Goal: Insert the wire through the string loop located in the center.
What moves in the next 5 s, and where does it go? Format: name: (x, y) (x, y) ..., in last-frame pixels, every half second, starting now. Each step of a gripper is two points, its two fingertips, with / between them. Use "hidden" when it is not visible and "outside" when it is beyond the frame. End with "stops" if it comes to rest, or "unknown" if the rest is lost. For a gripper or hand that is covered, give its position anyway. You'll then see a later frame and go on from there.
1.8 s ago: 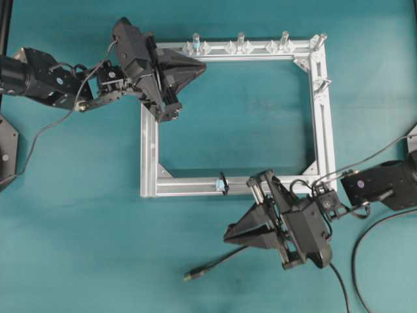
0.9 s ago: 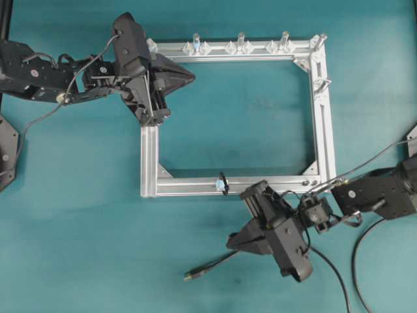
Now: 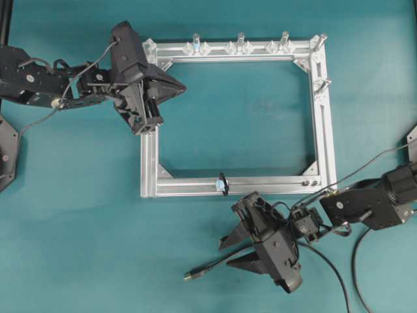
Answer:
black wire with USB plug: (313, 256) (313, 257) (313, 257) (313, 258) (318, 253) (329, 248) (338, 244) (344, 238) (347, 231) (349, 224) (349, 224)
robot's left gripper: (182, 85)/(184, 91) (177, 89)/(178, 95) (176, 90)/(178, 95) (177, 92)/(178, 97) (177, 93)/(179, 98) (178, 97)/(180, 103) (180, 103)/(181, 109) stops
robot's right gripper: (230, 273)/(219, 251) (227, 277)/(216, 256) (228, 274)/(218, 256) (227, 267)/(225, 262) (228, 265)/(226, 260) (248, 253)/(245, 247) (258, 247)/(256, 241) (270, 222)/(269, 217) (274, 190)/(273, 184) (275, 185)/(274, 179) (275, 184)/(274, 179)

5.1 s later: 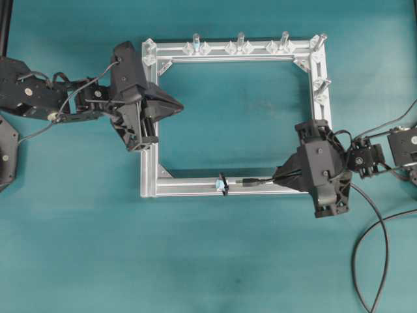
black wire with USB plug: (349, 224) (349, 224) (349, 224) (337, 225) (331, 226) (328, 226) (325, 225) stops
robot's left gripper: (180, 105)/(182, 110) (181, 106)/(182, 112) (182, 109)/(183, 115) (184, 111)/(186, 116) (186, 120)/(187, 126) (183, 135)/(183, 141) (168, 117)/(170, 160) (160, 128)/(159, 173) (214, 165)/(211, 210) (212, 172)/(212, 215) (202, 172)/(202, 214)
robot's right gripper: (275, 184)/(274, 179) (275, 184)/(274, 179) (275, 184)/(274, 179) (259, 185)/(258, 179) (233, 188)/(232, 183) (228, 189)/(227, 183) stops

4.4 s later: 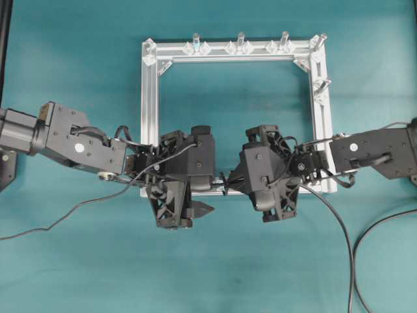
black wire with USB plug: (324, 225) (324, 225) (324, 225) (324, 225) (324, 225) (324, 225) (322, 226) (319, 227) (308, 227) (295, 226) (284, 225)
robot's left gripper: (213, 172)/(213, 216) (202, 172)/(202, 214) (208, 174)/(208, 200) (209, 181)/(210, 194) (209, 181)/(209, 194) (209, 181)/(209, 194) (209, 181)/(210, 194) (208, 181)/(208, 194) (186, 177)/(186, 190) (161, 174)/(161, 186) (136, 172)/(136, 184)
robot's right gripper: (228, 189)/(227, 183) (228, 188)/(227, 183) (228, 188)/(227, 183) (228, 188)/(227, 183) (225, 189)/(225, 183) (225, 189)/(224, 183) (230, 205)/(228, 166) (234, 202)/(232, 162) (251, 196)/(250, 156) stops

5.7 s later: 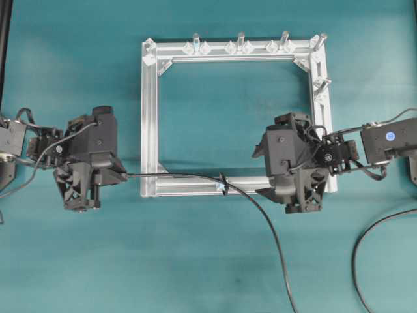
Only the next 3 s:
robot's left gripper: (123, 171)/(123, 183) (115, 171)/(115, 183) (117, 173)/(117, 185) (117, 171)/(118, 190) (117, 159)/(116, 188) (122, 135)/(118, 170) (126, 114)/(124, 149)
robot's right gripper: (253, 196)/(252, 156) (254, 196)/(253, 156) (253, 196)/(253, 156) (254, 196)/(253, 156) (254, 196)/(253, 156) (253, 195)/(253, 155) (261, 191)/(261, 150)

